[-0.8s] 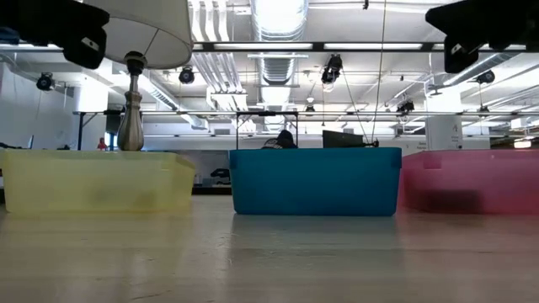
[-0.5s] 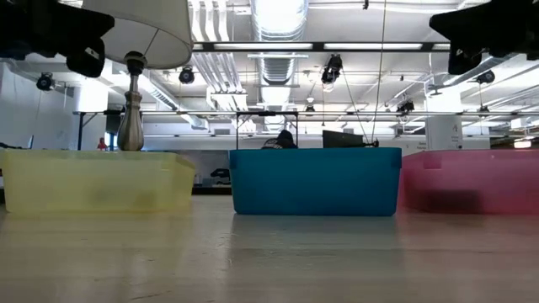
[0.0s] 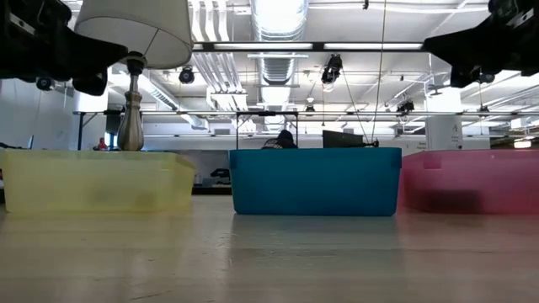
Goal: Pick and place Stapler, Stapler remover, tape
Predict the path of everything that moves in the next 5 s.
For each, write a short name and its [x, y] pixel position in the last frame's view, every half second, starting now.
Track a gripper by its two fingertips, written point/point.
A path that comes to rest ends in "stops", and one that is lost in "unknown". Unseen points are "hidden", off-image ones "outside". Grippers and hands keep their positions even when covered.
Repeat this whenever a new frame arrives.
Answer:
robot's left gripper: [126, 60]/[125, 59] [133, 75]/[133, 75] [136, 89]/[135, 88] stops
robot's right gripper: [423, 44]/[423, 44] [410, 68]/[410, 68] [417, 75]/[417, 75] [426, 75]/[426, 75] stops

